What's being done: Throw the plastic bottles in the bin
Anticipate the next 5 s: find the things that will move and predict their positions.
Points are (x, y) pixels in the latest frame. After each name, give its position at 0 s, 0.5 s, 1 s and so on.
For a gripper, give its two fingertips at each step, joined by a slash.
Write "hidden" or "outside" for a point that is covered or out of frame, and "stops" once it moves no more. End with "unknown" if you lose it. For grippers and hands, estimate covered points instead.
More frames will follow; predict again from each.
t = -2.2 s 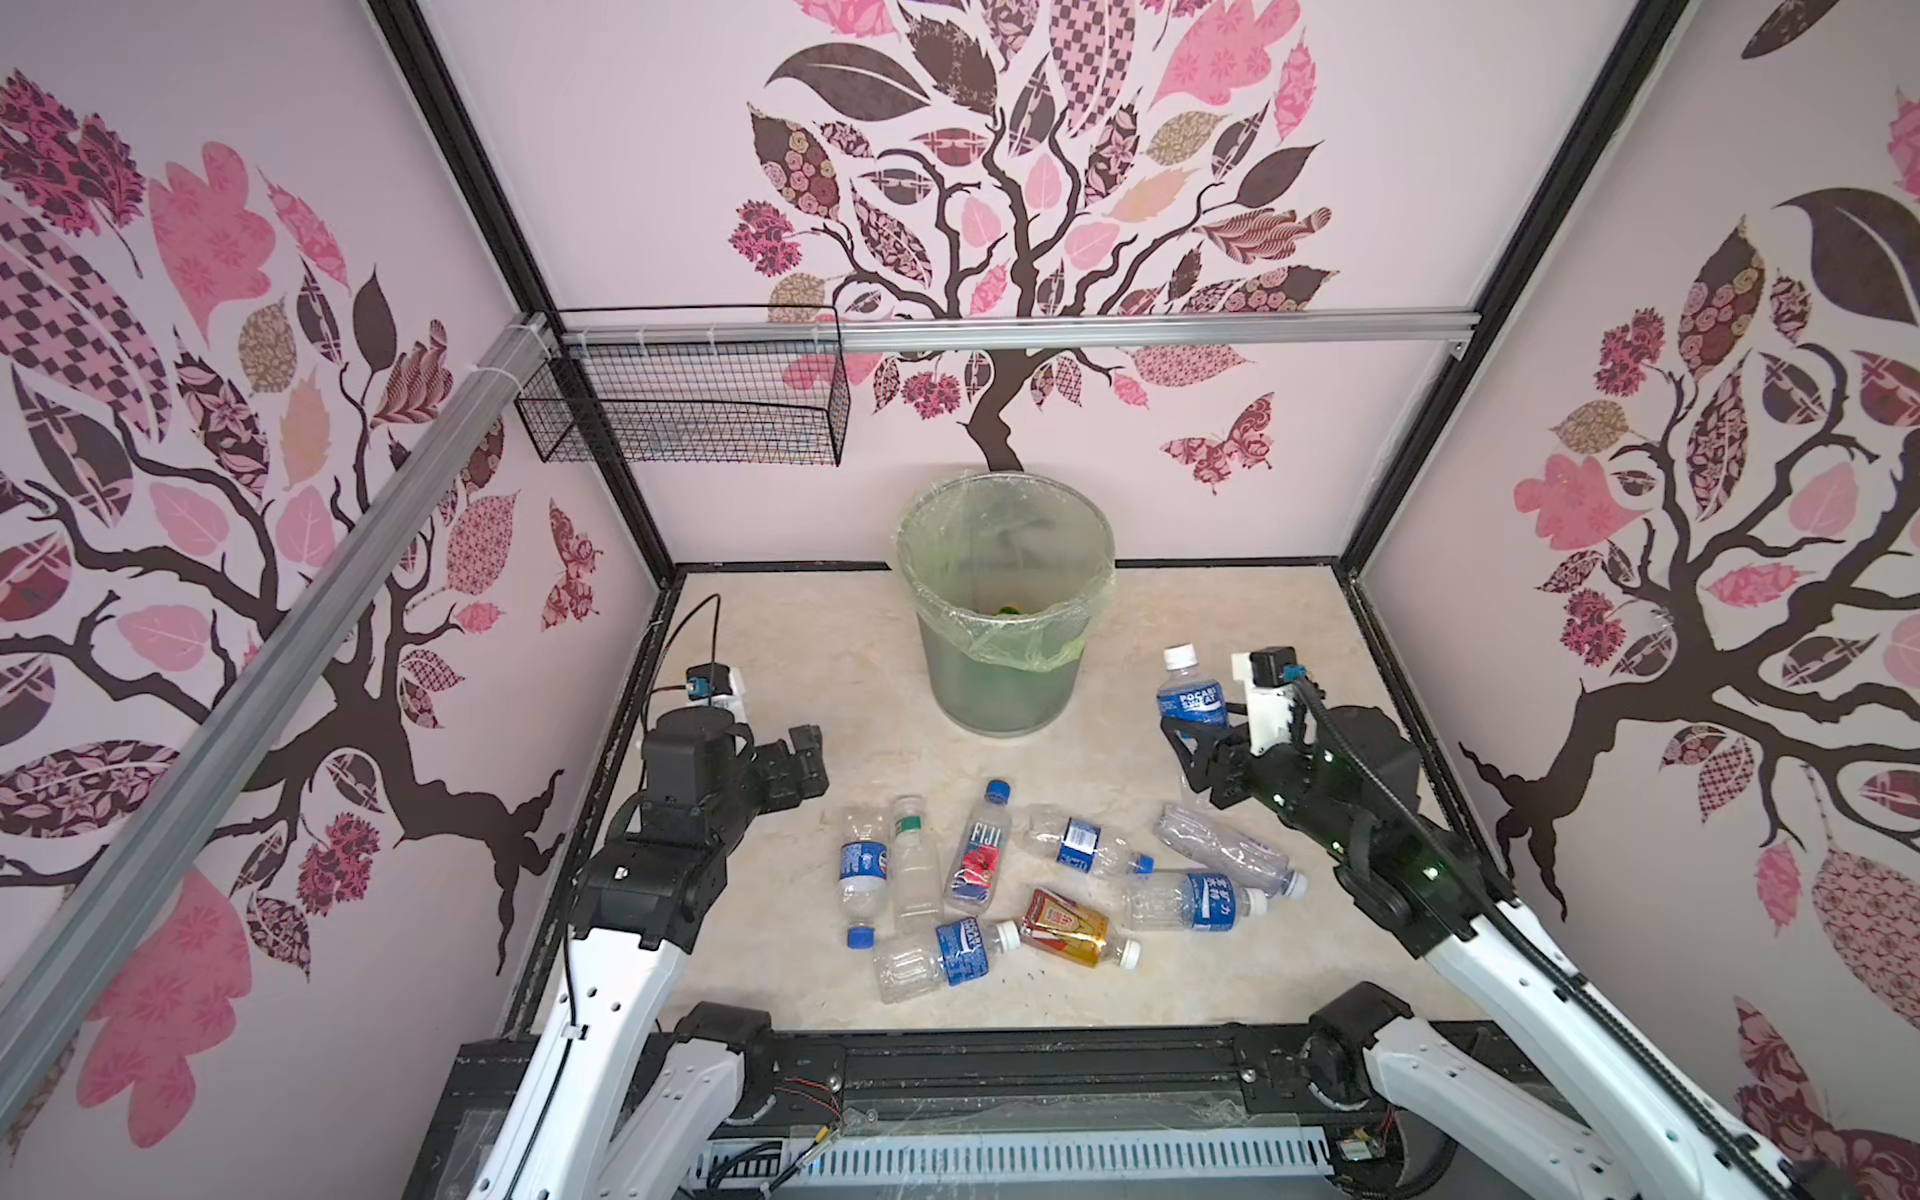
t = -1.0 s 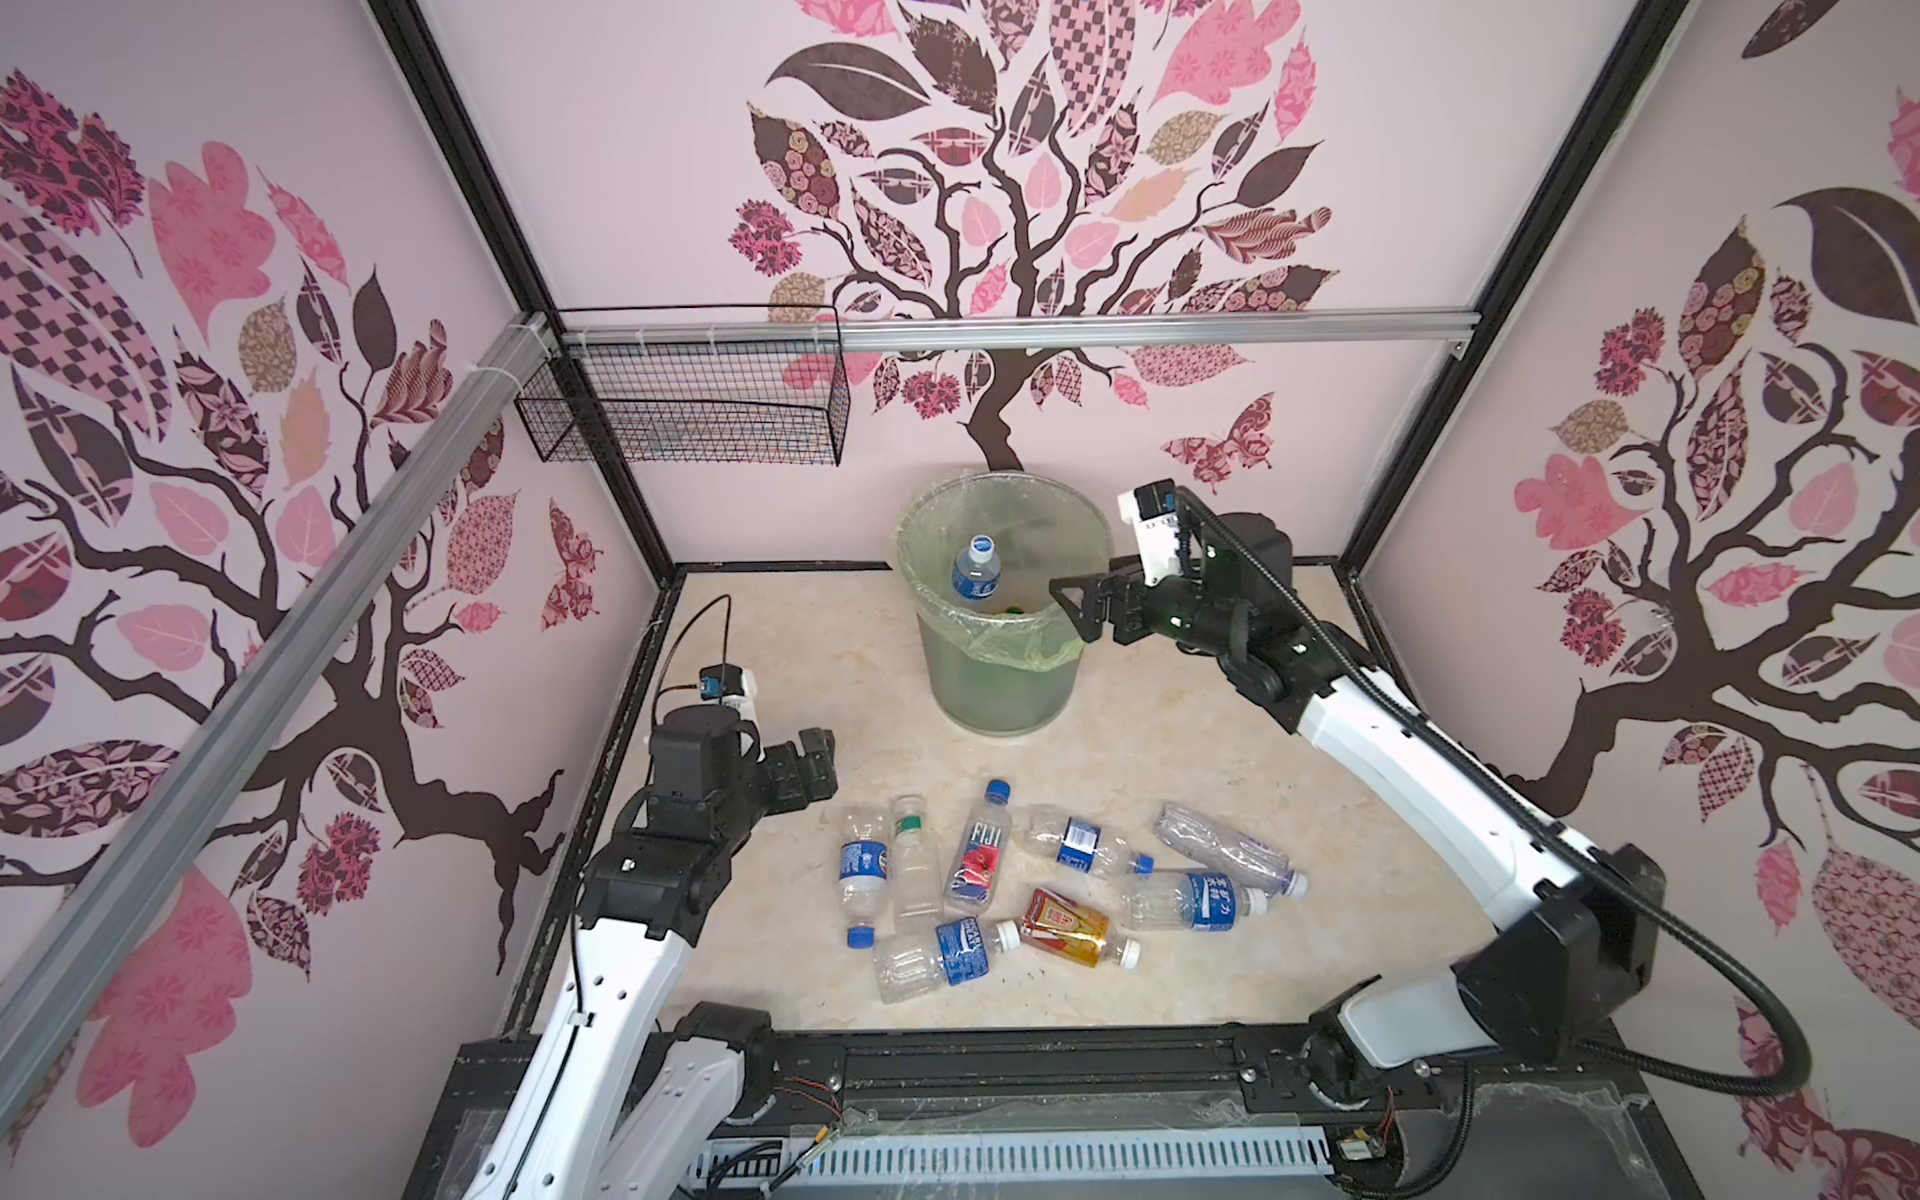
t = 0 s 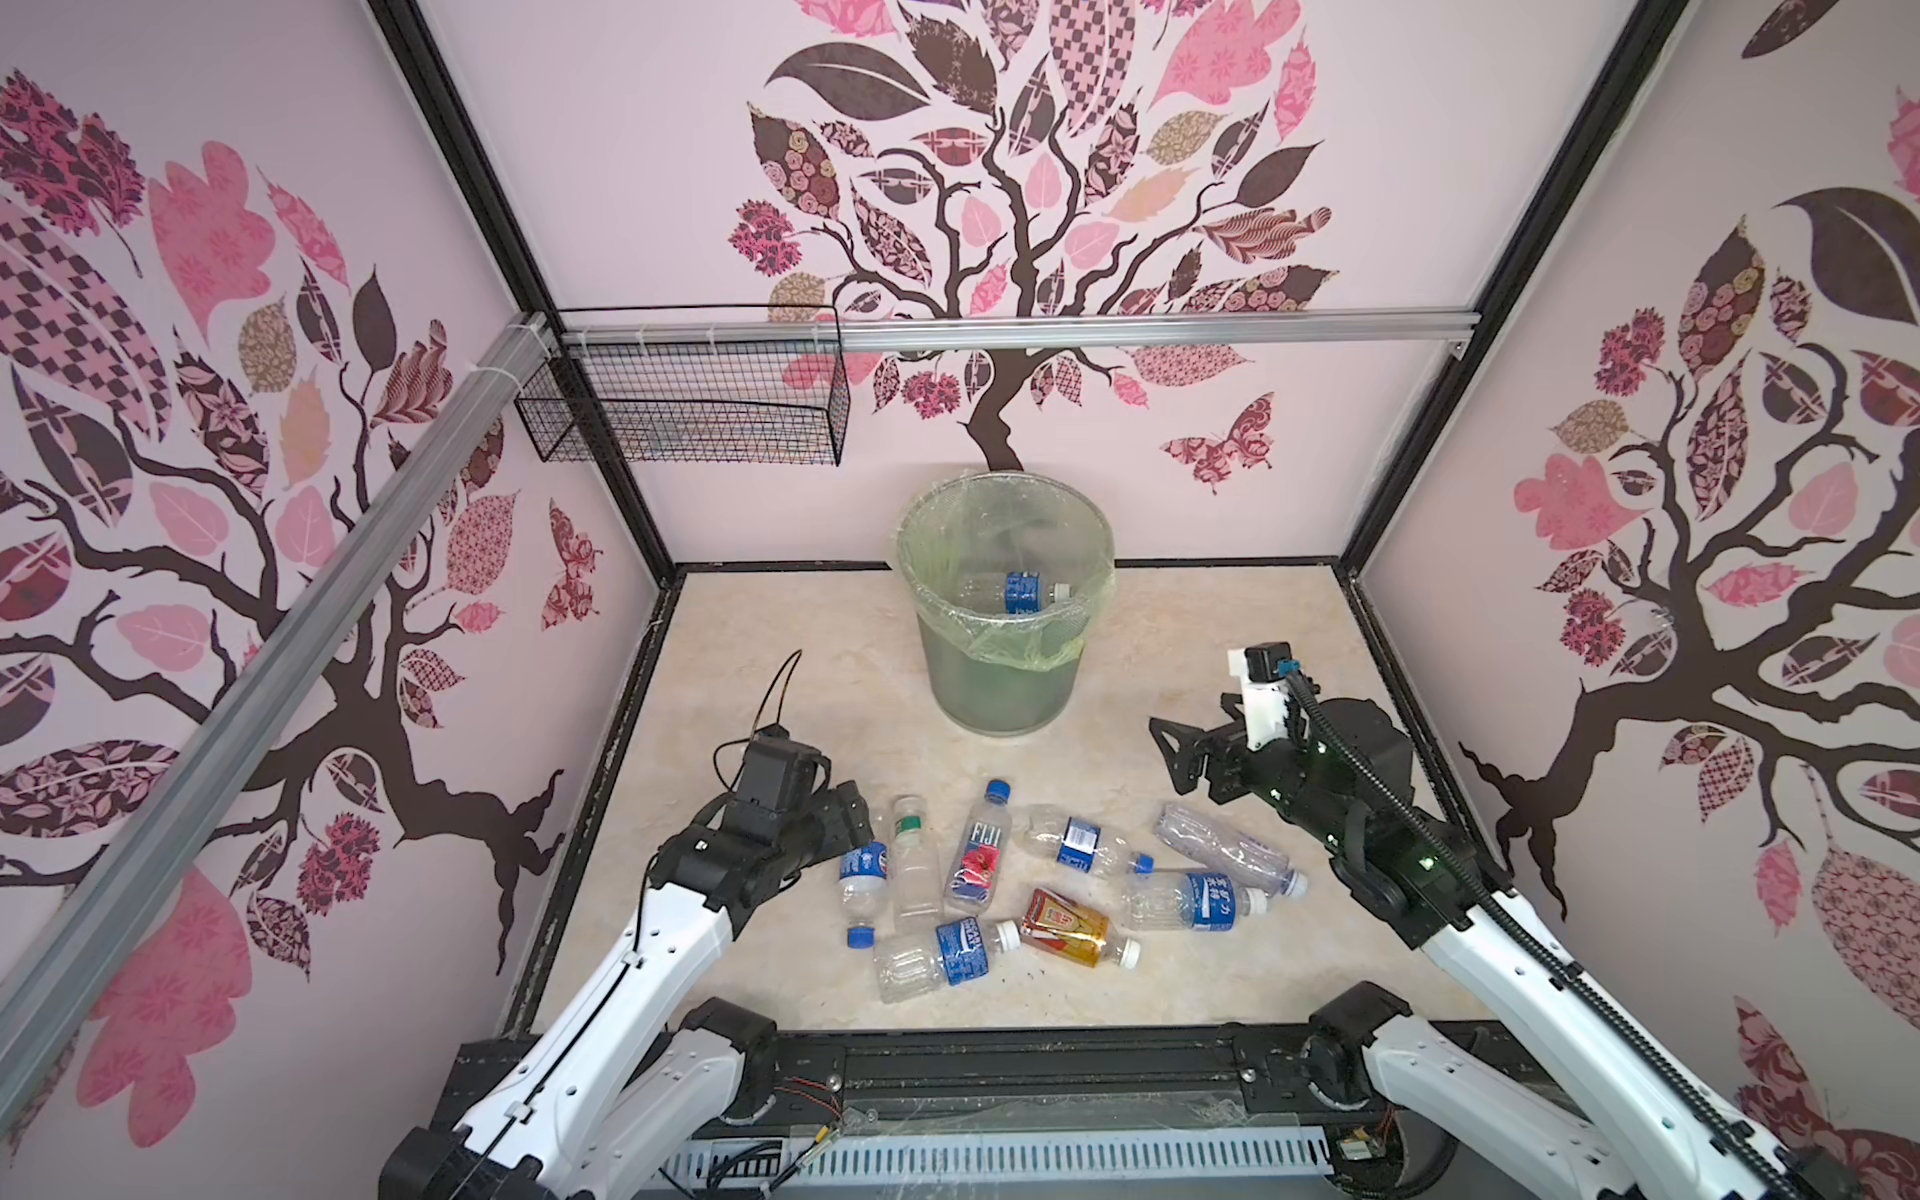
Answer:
blue-label bottle with blue cap: (861, 873) (861, 873) (861, 873) (852, 870) (828, 822) (818, 725) (885, 622) (993, 583) stops
robot's left gripper: (799, 831)/(865, 808) (820, 869)/(877, 846) (830, 877)/(885, 856) (833, 871)/(874, 855) (811, 819)/(852, 804) (777, 735)/(823, 727) (870, 549)/(913, 544) (897, 530)/(961, 520) (787, 691)/(861, 689) (769, 741)/(841, 738) (762, 741)/(834, 737)
robot's right gripper: (1152, 722)/(1222, 699) (1154, 716)/(1224, 693) (1155, 718)/(1226, 696) (1152, 724)/(1221, 704) (1150, 730)/(1218, 713) (1153, 744)/(1221, 737) (1165, 749)/(1235, 746) (1176, 763)/(1247, 761) (1163, 756)/(1238, 731) (1170, 831)/(1225, 789) (1175, 853)/(1226, 808)

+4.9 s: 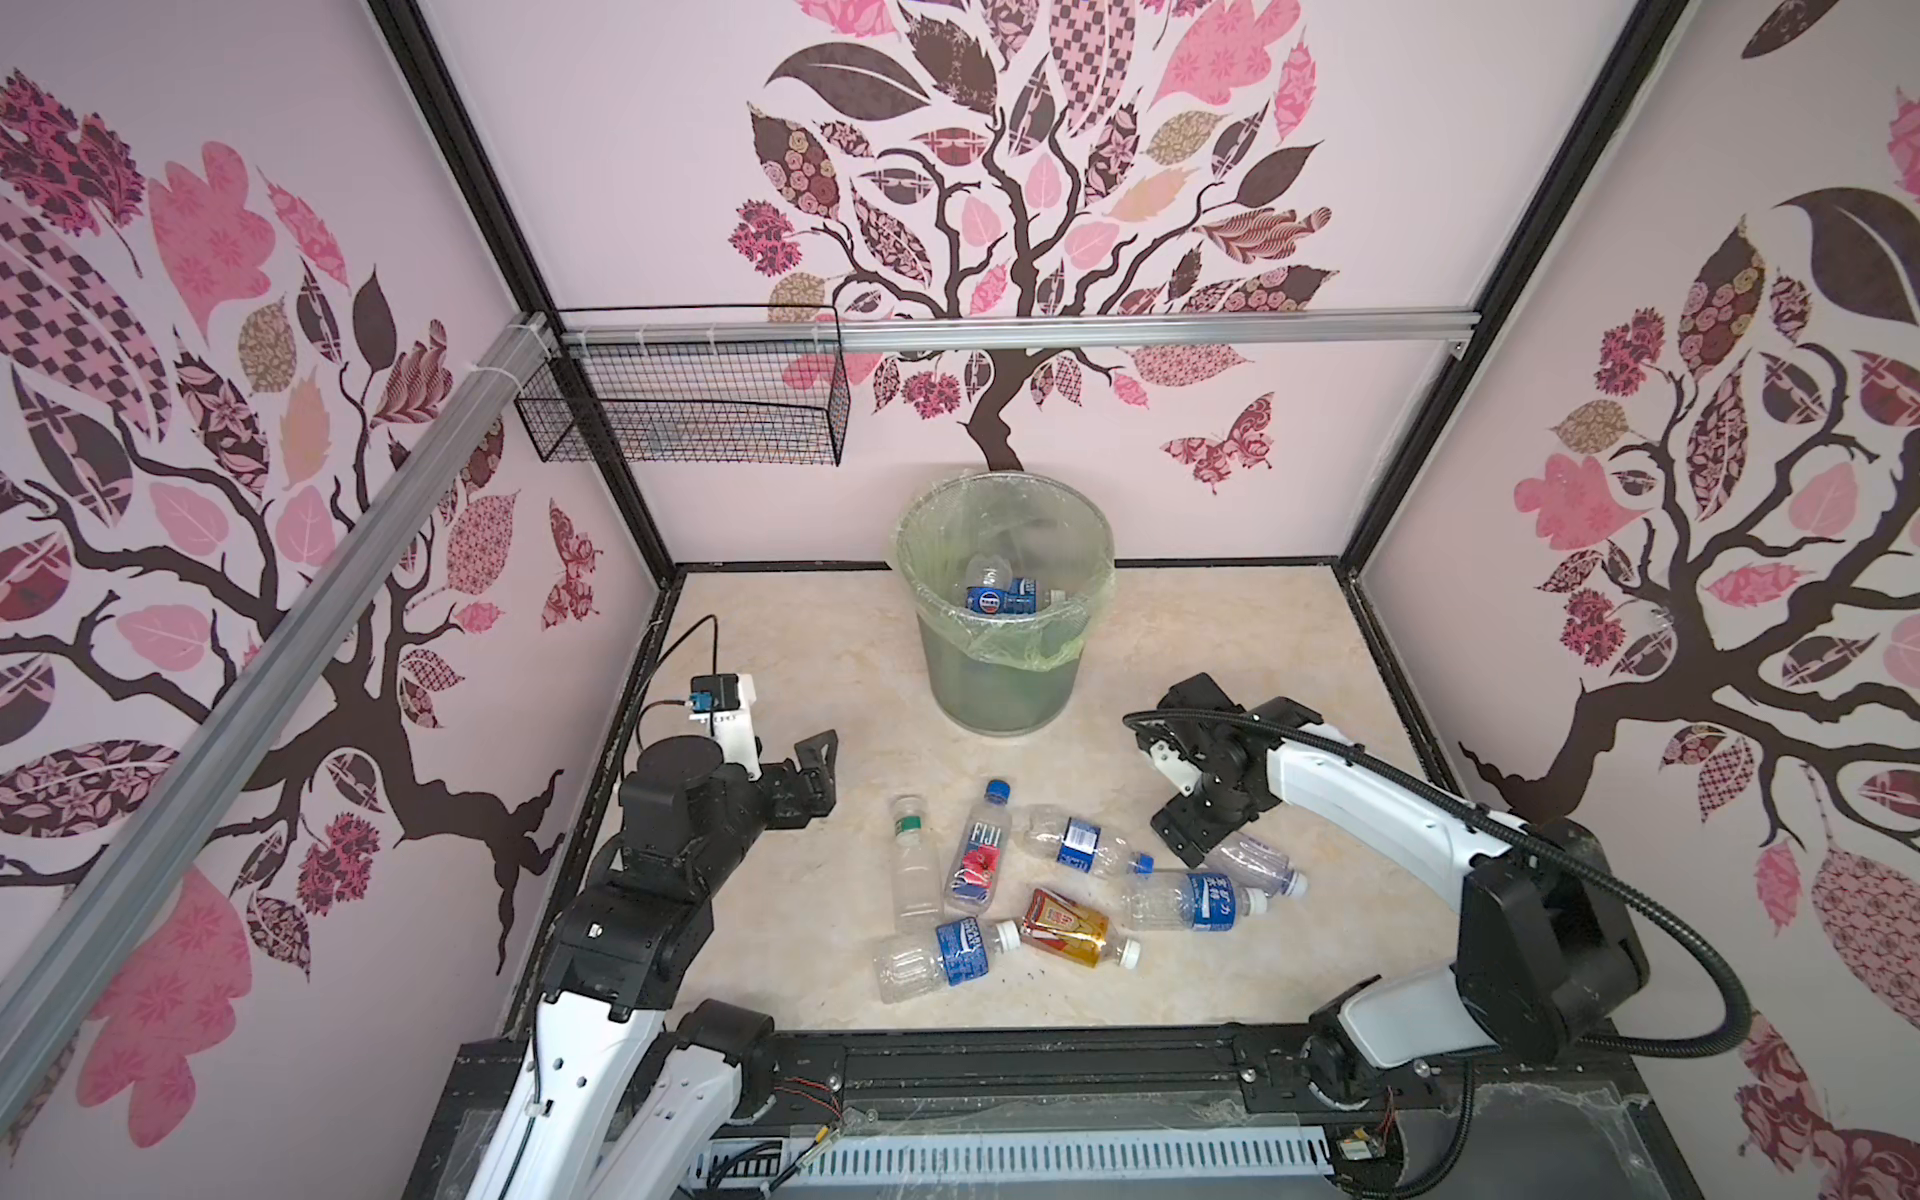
clear unlabelled bottle: (1227, 849) (1229, 847) (1237, 839) (1238, 821) (1234, 774) (1214, 736) (1175, 691) (1106, 643) (1032, 619) (972, 600) (972, 600)
robot's left gripper: (762, 741)/(835, 737) (757, 742)/(830, 740) (755, 744)/(826, 741) (754, 745)/(825, 741) (755, 745)/(825, 740) (758, 746)/(825, 739) (762, 748)/(827, 740) (764, 770)/(842, 761) (785, 787)/(855, 775) (814, 836)/(881, 819) (850, 857)/(915, 841)
robot's right gripper: (1176, 850)/(1228, 805) (1173, 858)/(1220, 819) (1181, 836)/(1220, 809) (1195, 800)/(1231, 778) (1196, 740)/(1236, 724) (1189, 696)/(1227, 679) (1168, 688)/(1196, 670) (1053, 461)/(1093, 446) (1113, 557)/(1167, 522) (1146, 699)/(1206, 669) (1162, 746)/(1226, 733)

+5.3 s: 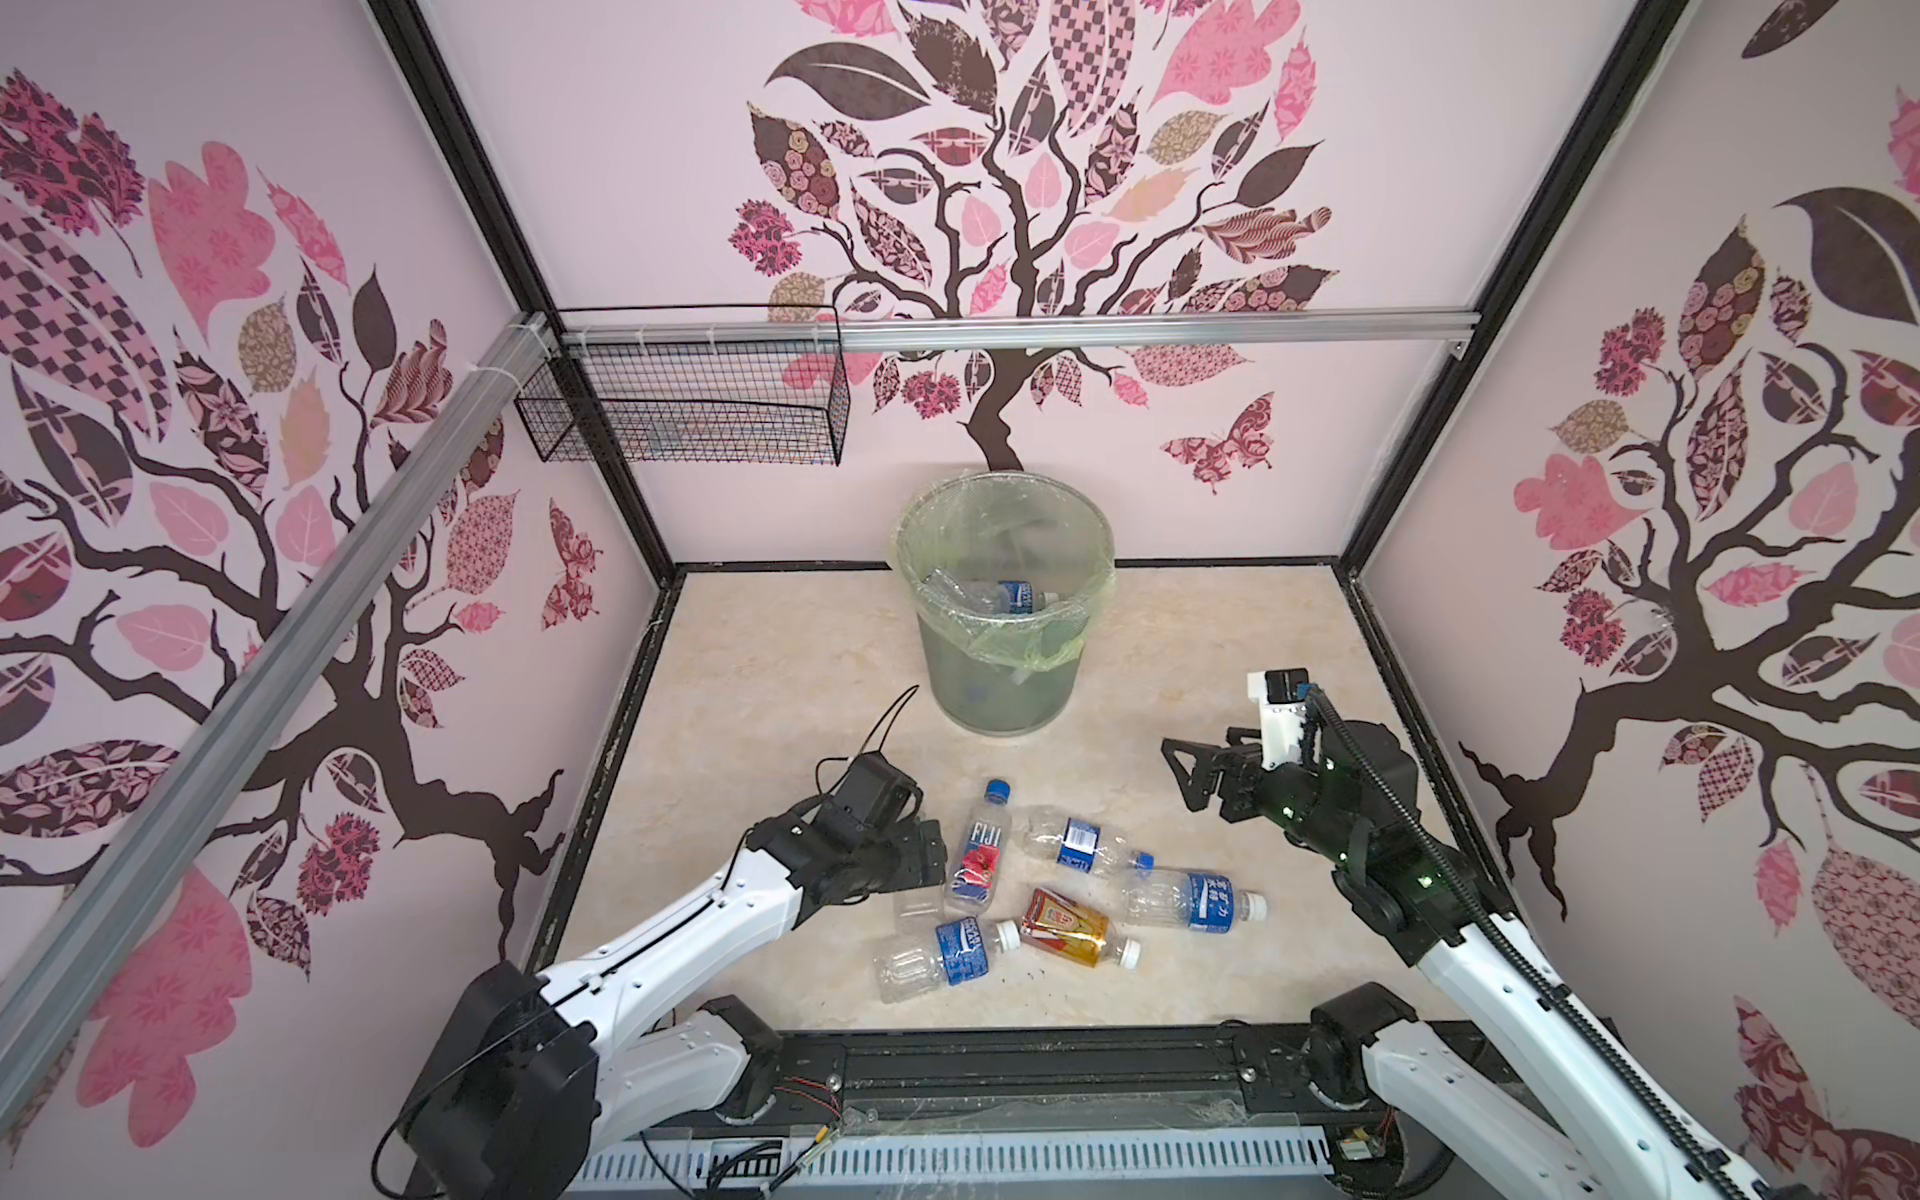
clear bottle with green neck band: (915, 861) (912, 861) (885, 828) (855, 786) (820, 735) (984, 505) (1004, 552) (1008, 588) stops
robot's left gripper: (878, 864)/(944, 855) (884, 874)/(940, 868) (869, 866)/(914, 863) (836, 785)/(881, 782) (805, 747)/(852, 748) (922, 461)/(1000, 459) (848, 569)/(935, 579) (768, 744)/(855, 751) (764, 765)/(851, 769) stops
robot's right gripper: (1164, 744)/(1227, 733) (1165, 742)/(1228, 732) (1166, 743)/(1230, 733) (1169, 741)/(1233, 731) (1170, 745)/(1234, 737) (1172, 745)/(1235, 739) (1160, 746)/(1226, 739) (1150, 756)/(1218, 728) (1158, 867)/(1195, 799) (1173, 936)/(1192, 867) (1161, 932)/(1179, 865)

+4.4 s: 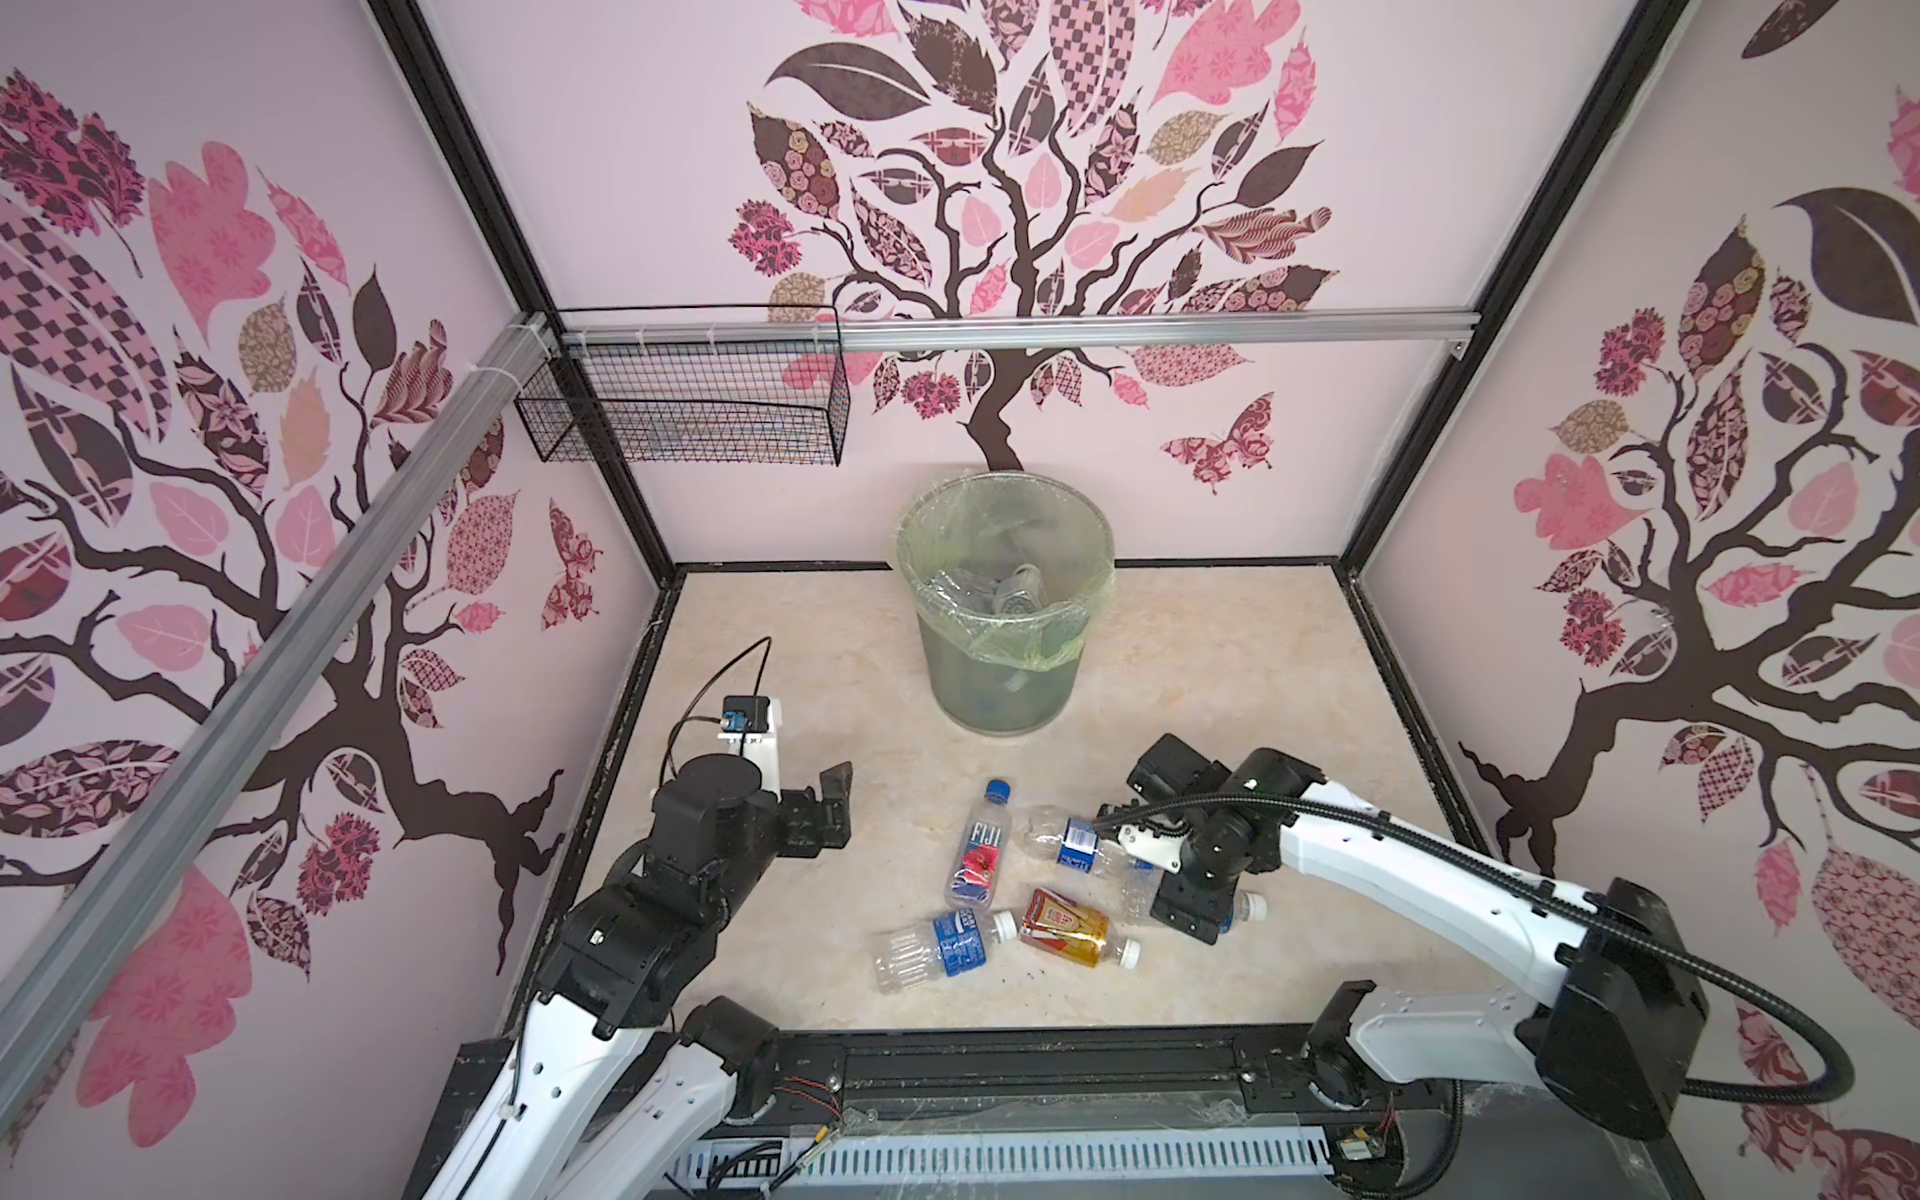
blue-label bottle with white cap: (1191, 900) (1191, 900) (1191, 900) (1191, 902) (1173, 869) (1153, 801) (1128, 711) (1077, 597) (1032, 590) stops
robot's left gripper: (763, 765)/(850, 769) (768, 762)/(854, 766) (769, 762)/(855, 766) (766, 762)/(852, 767) (765, 762)/(852, 767) (767, 770)/(853, 775) (773, 775)/(858, 781) (786, 770)/(869, 780) (806, 775)/(886, 797) (862, 781)/(930, 805) (893, 853)/(959, 875)
robot's right gripper: (1174, 925)/(1196, 855) (1166, 935)/(1183, 868) (1159, 934)/(1176, 869) (1161, 929)/(1175, 877) (1147, 890)/(1164, 845) (1112, 802)/(1143, 767) (1115, 749)/(1149, 719) (1043, 531)/(1104, 494) (1018, 585)/(1080, 542) (1157, 654)/(1237, 619) (1167, 719)/(1248, 698)

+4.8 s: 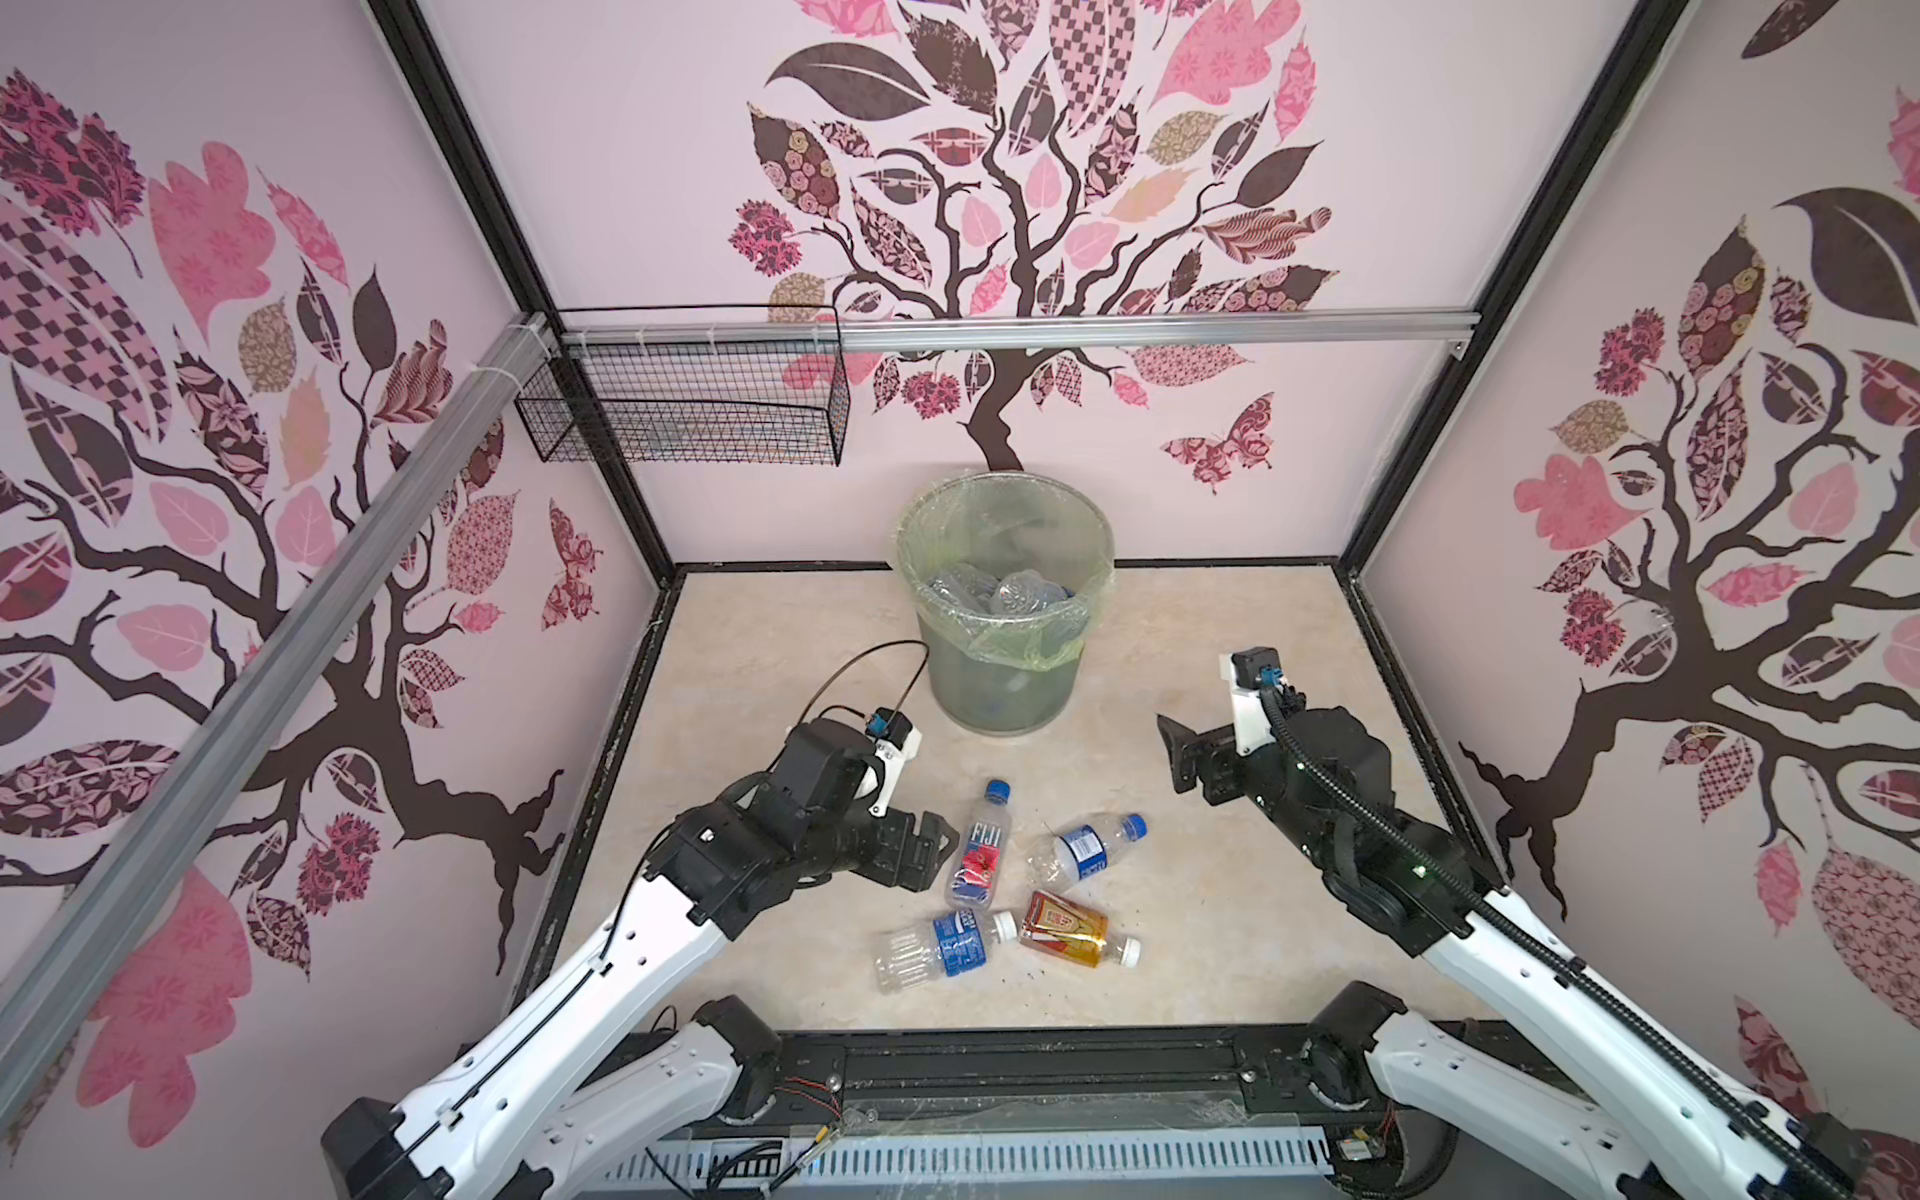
blue-label bottle with white cap: (939, 948) (939, 948) (942, 957) (949, 977) (944, 959) (930, 858) (861, 726) (939, 501) (1029, 552) stops
robot's left gripper: (889, 817)/(955, 841) (904, 896)/(974, 931) (928, 914)/(994, 956) (942, 941)/(997, 975) (940, 933)/(981, 958) (926, 814)/(974, 835) (843, 689)/(900, 697) (900, 447)/(971, 448) (835, 547)/(916, 548) (768, 737)/(852, 741) (771, 751)/(853, 751)
robot's right gripper: (1159, 719)/(1237, 694) (1170, 719)/(1252, 701) (1167, 723)/(1249, 705) (1168, 724)/(1250, 705) (1169, 726)/(1247, 708) (1145, 758)/(1214, 739) (1135, 777)/(1202, 757) (1130, 783)/(1194, 762) (1097, 809)/(1153, 772) (1098, 868)/(1122, 801) (1089, 881)/(1107, 813)

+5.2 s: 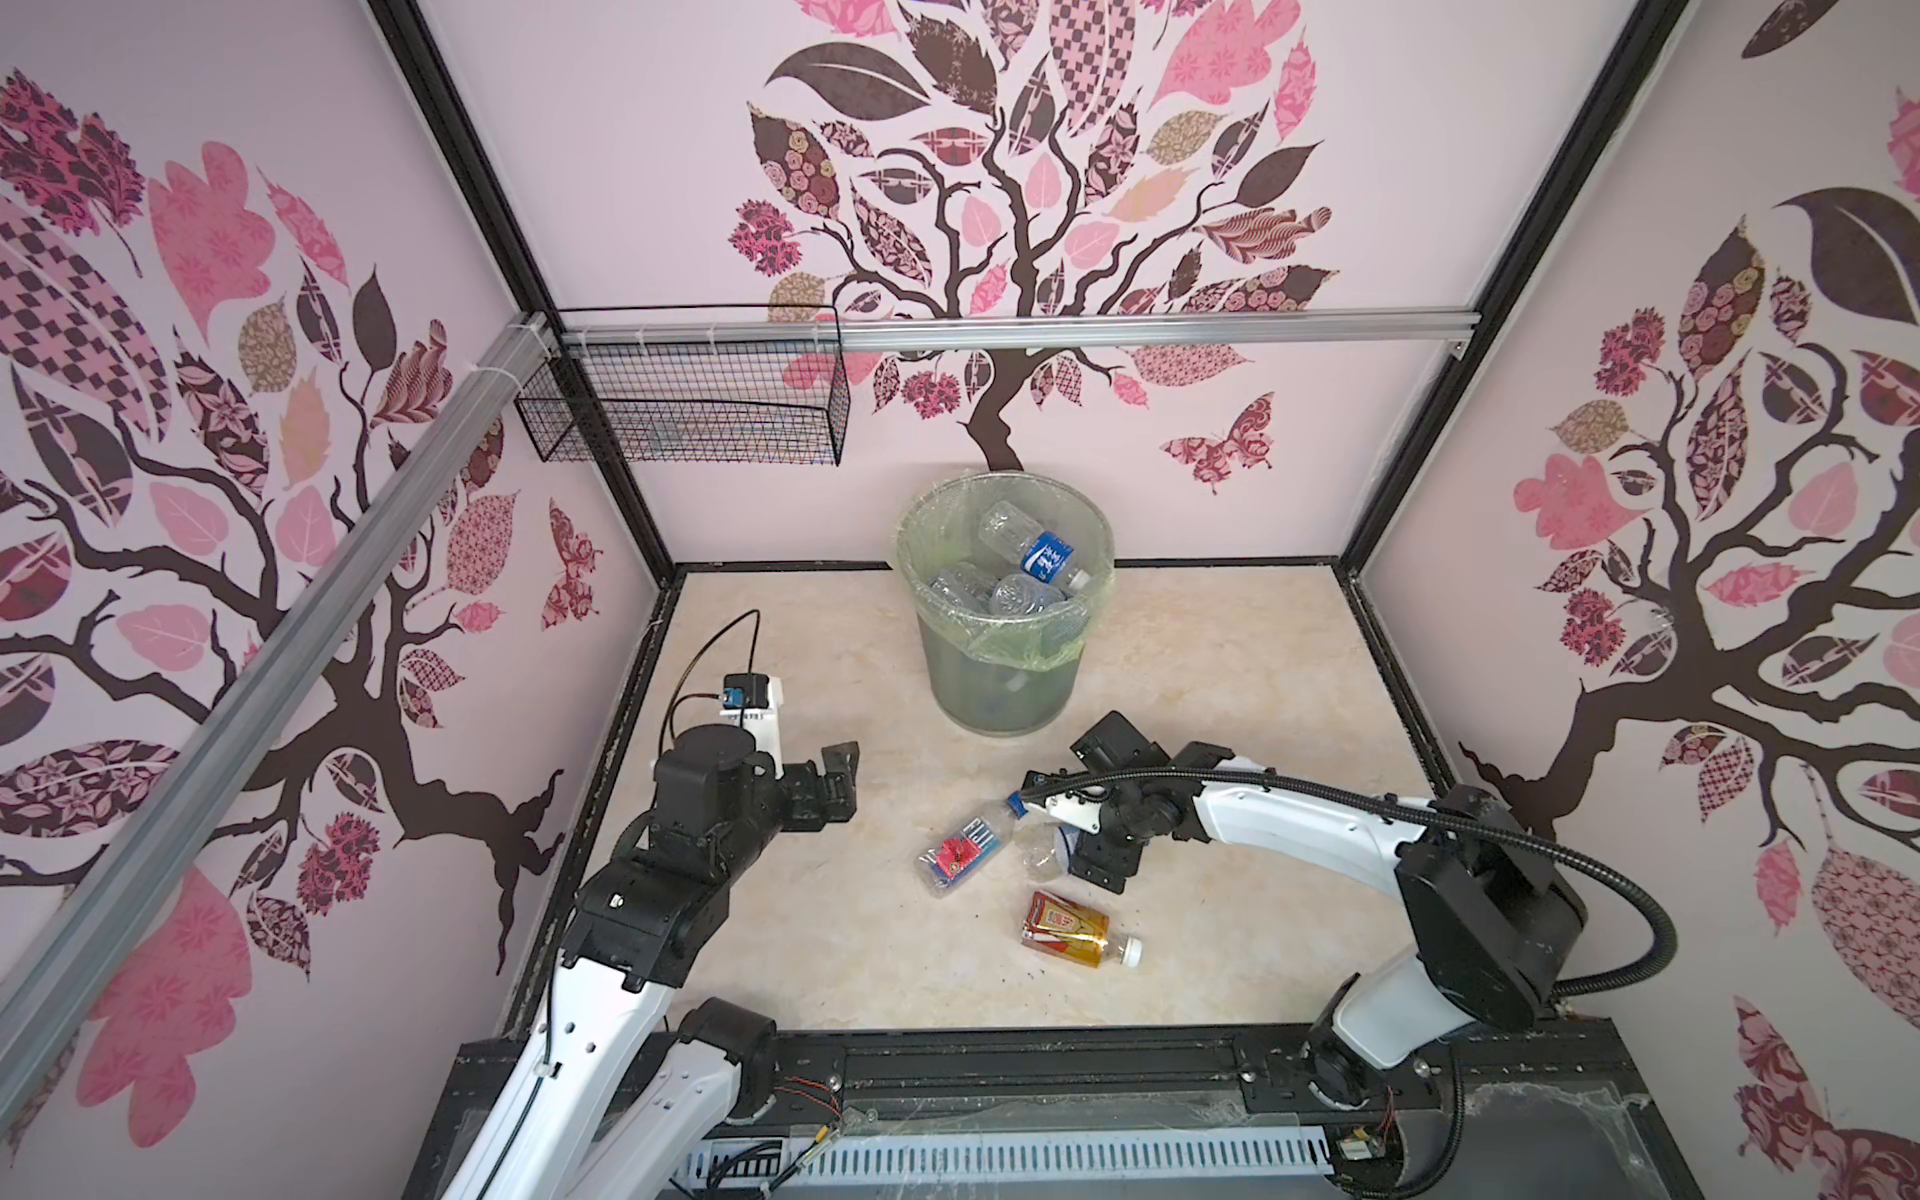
blue-capped bottle with blue and white label: (1083, 846) (1083, 840) (1083, 823) (1089, 765) (1146, 708) (1065, 459) (972, 549) stops
robot's left gripper: (774, 750)/(855, 749) (773, 750)/(855, 749) (768, 750)/(851, 748) (764, 751)/(848, 750) (766, 750)/(850, 751) (775, 757)/(857, 762) (835, 769)/(903, 784) (899, 783)/(950, 798) (933, 805)/(995, 829) (939, 833)/(998, 858) (948, 843)/(994, 862)
robot's right gripper: (1077, 874)/(1095, 808) (1066, 869)/(1083, 818) (1061, 841)/(1080, 809) (1062, 776)/(1086, 746) (1121, 709)/(1153, 681) (1033, 463)/(1094, 434) (1088, 567)/(1165, 529) (1152, 676)/(1231, 651) (1151, 756)/(1222, 737) stops

